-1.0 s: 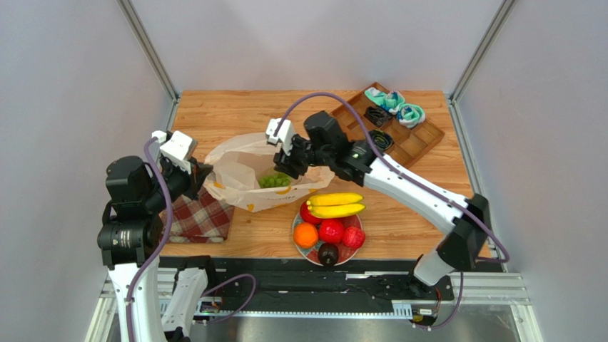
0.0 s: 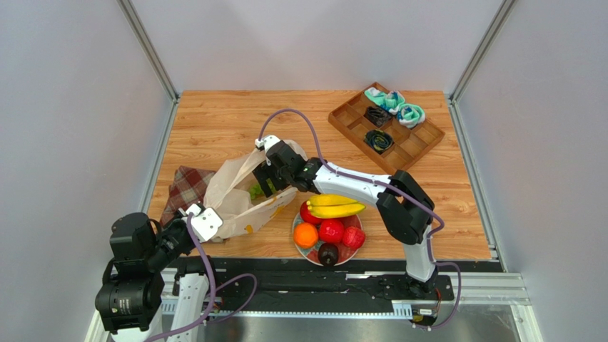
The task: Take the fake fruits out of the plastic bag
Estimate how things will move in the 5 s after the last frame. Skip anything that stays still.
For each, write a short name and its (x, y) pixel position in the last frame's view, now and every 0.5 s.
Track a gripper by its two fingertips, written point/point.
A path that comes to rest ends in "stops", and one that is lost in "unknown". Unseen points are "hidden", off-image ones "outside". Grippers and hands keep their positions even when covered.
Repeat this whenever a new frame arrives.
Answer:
translucent plastic bag: (250, 192) (249, 197) (250, 199) (252, 195) (247, 197) (244, 198) (250, 195) (255, 184) (269, 146) (278, 138) (278, 138)
green grape bunch: (261, 189) (257, 189) (258, 187) (259, 185) (253, 187) (248, 186) (253, 183) (266, 172) (305, 161) (323, 205) (325, 221)
robot's left gripper: (206, 213)/(206, 213) (215, 218)/(215, 218) (218, 205)/(218, 205) (218, 202)/(218, 202) (217, 213)/(217, 213) (217, 213)/(217, 213) (219, 216)/(219, 216) (222, 187)/(222, 187) (222, 140)/(233, 147) (218, 145)/(231, 154) (219, 146)/(232, 155)
robot's right gripper: (263, 187)/(283, 174) (262, 202)/(273, 193) (264, 181)/(264, 181) (258, 178)/(267, 167) (254, 189)/(274, 176) (257, 188)/(263, 184) (260, 176)/(260, 176) (272, 163)/(272, 163) (315, 164)/(315, 164) (331, 205)/(331, 205) (333, 219)/(333, 219)

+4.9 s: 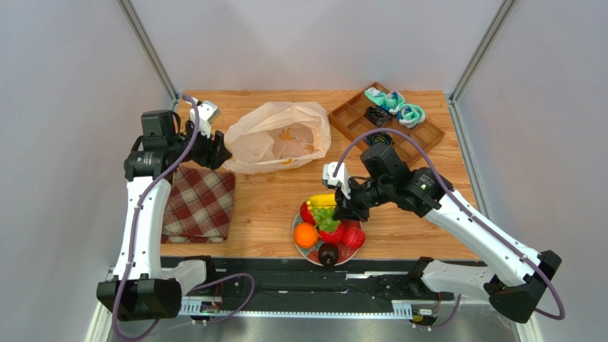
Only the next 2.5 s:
green grape bunch: (325, 218) (324, 234) (327, 228) (328, 224) stops
robot's left gripper: (219, 146)/(232, 154) (220, 147)/(233, 156) (221, 147)/(233, 156) (223, 149)/(235, 157) (216, 148)/(236, 160) (189, 146)/(217, 158)
robot's right gripper: (333, 217)/(333, 217) (332, 224)/(332, 224) (332, 219)/(332, 219) (331, 215)/(336, 203) (341, 186)/(359, 165) (391, 166)/(419, 166)

